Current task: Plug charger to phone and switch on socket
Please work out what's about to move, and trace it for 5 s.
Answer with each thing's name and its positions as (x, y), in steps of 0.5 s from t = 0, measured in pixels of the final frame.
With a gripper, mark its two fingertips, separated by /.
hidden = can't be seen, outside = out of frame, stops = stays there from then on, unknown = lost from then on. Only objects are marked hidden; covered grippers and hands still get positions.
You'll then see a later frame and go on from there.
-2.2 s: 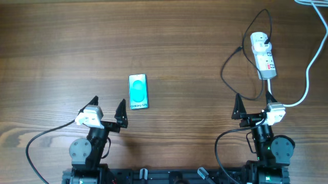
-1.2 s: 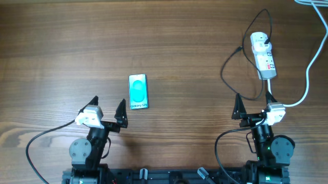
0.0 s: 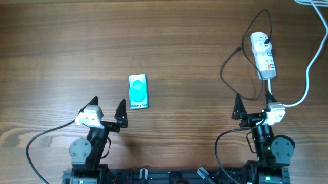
robot's left gripper: (98, 97)/(123, 100) (98, 97)/(123, 100) (98, 97)/(123, 100) (99, 99)/(123, 101) (95, 99)/(120, 99) (88, 83)/(116, 80) (89, 81)/(116, 77) (117, 67)/(144, 67) (129, 86)/(152, 82) (128, 94)/(151, 91) (132, 94)/(145, 93)

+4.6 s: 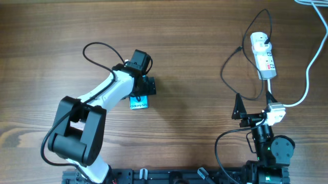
phone with turquoise screen: (138, 91) (138, 91) (144, 97) (151, 103) (161, 108) (164, 103) (169, 99) (173, 95) (169, 89) (166, 81) (159, 71)
robot's left gripper: (128, 94)/(151, 91) (133, 94)/(144, 93) (134, 97)/(146, 95) (147, 107)/(158, 102) (158, 112)/(169, 106) (161, 106)/(171, 99) (162, 104)/(172, 96) (171, 100)/(179, 89) (166, 95)/(173, 83) (164, 85)/(170, 74) (153, 77)/(161, 67)
robot's right gripper: (238, 94)/(266, 92) (238, 94)/(266, 92) (238, 94)/(266, 92) (238, 94)/(266, 92) (238, 94)/(266, 92) (238, 94)/(266, 92) (238, 94)/(266, 92) (238, 94)/(266, 92) (238, 94)/(266, 92) (238, 94)/(265, 92) (229, 99)/(235, 97)

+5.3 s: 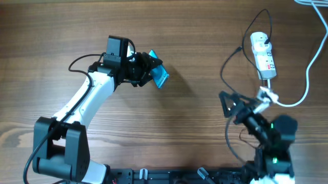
phone with turquoise screen: (157, 69) (159, 69) (169, 73) (175, 73) (178, 74) (177, 75) (171, 81) (158, 84) (159, 85) (160, 85) (161, 82)
robot's left gripper: (154, 75)/(161, 64) (153, 74)/(159, 63) (164, 79)/(172, 68) (172, 79)/(179, 68) (176, 82)/(184, 71) (175, 82)/(183, 72) (154, 72)/(162, 56) (110, 69)/(114, 51) (141, 88)/(152, 73) (152, 83)/(157, 73) (155, 83)/(160, 73)
robot's right gripper: (221, 93)/(233, 93) (169, 82)/(186, 75) (167, 76)/(180, 73) (170, 77)/(180, 75) (175, 76)/(180, 75) (178, 77)/(178, 77) (173, 81)/(173, 81) (162, 83)/(162, 83) stops

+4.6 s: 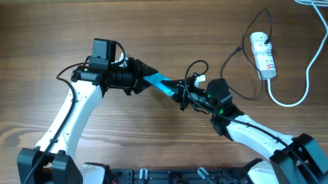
phone with turquoise screen: (160, 85) (161, 82) (162, 78) (150, 70) (158, 72) (160, 76) stops
robot's left gripper: (153, 82)/(157, 72) (156, 82)/(159, 74) (158, 74)/(158, 73) (144, 67)/(144, 67) (157, 68)/(157, 67) (159, 71)/(160, 70) stops
robot's right gripper: (162, 82)/(162, 83) (162, 80)/(162, 81) (163, 77)/(163, 79) (169, 82)/(169, 91) (181, 89)/(187, 92) (221, 102)/(229, 106) (238, 104)/(246, 112) (236, 73)/(251, 82) (237, 51)/(247, 58) (233, 50)/(241, 56) (225, 53)/(227, 53)

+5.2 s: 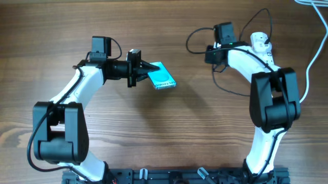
phone with turquoise screen: (161, 76) (152, 71) (152, 71) (152, 70) (151, 66) (154, 61) (161, 61) (159, 59) (156, 58) (156, 58) (153, 56)
black charger cable: (242, 56) (239, 55) (239, 56) (236, 60) (232, 68) (229, 72) (223, 71) (220, 71) (219, 70) stops
robot's left gripper: (159, 70)/(159, 70) (150, 66)/(150, 66) (150, 66)/(150, 66) (150, 64)/(150, 63) (149, 58)/(149, 58) (150, 53)/(150, 53) (164, 57)/(164, 56) (160, 52)/(160, 52) (155, 51)/(155, 51) (155, 51)/(155, 51) (150, 48)/(150, 48)
robot's right gripper: (213, 58)/(213, 58) (198, 64)/(207, 64) (205, 62)/(207, 62) (203, 73)/(203, 73) (197, 92)/(197, 92) (189, 101)/(189, 101) (179, 95)/(179, 95) (171, 97)/(171, 97) (169, 90)/(169, 90) stops

